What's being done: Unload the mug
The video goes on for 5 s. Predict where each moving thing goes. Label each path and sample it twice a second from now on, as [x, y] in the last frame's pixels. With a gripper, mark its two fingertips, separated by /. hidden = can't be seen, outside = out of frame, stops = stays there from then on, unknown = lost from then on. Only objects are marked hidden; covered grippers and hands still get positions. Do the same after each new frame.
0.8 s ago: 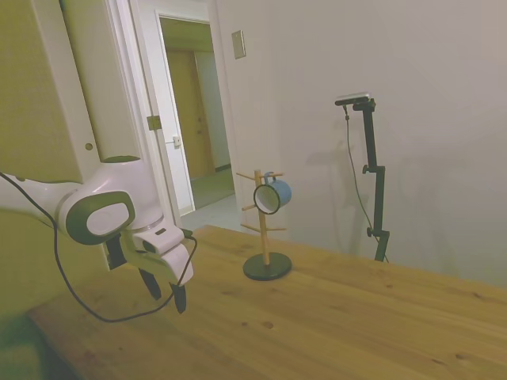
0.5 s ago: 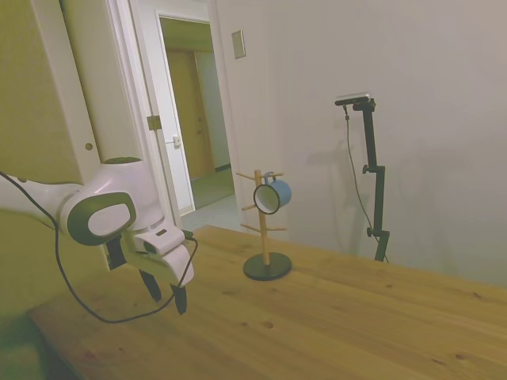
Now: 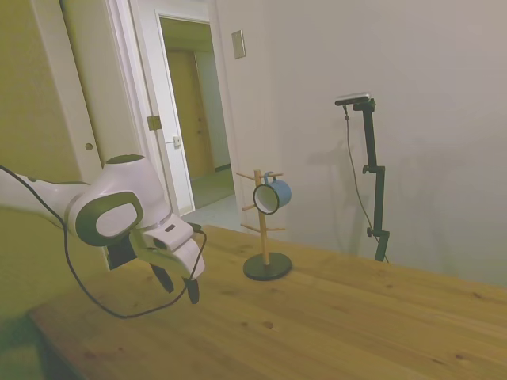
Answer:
gripper: [196, 300]/[173, 289] [229, 262]/[204, 255] [254, 232]/[228, 228] [277, 207]/[251, 205] [292, 205]/[266, 205] [289, 194]/[264, 194] [299, 195]/[274, 196] [300, 196]/[276, 196] [294, 196]/[283, 196] [291, 198]/[286, 198] [289, 195]/[289, 195]

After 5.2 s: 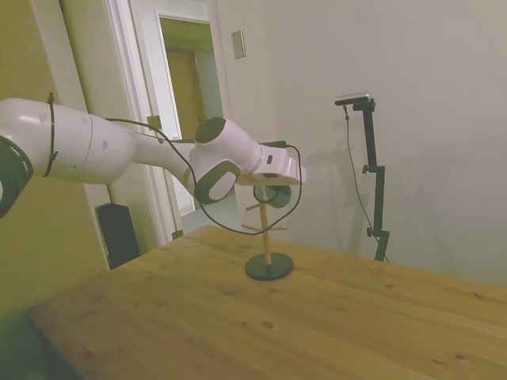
blue mug: [273, 192] [266, 203] [259, 213] [221, 252] [208, 279] [214, 289] [223, 296] [231, 301] [237, 300] stops
gripper: [289, 194]/[289, 194] [299, 195]/[299, 195] [284, 209]/[284, 209] [238, 259]/[238, 259] [225, 287]/[225, 287] [233, 302]/[233, 302] [239, 308]/[239, 308] [247, 308]/[247, 308] [252, 308]/[252, 308] [250, 309]/[250, 309] [252, 308]/[242, 304]

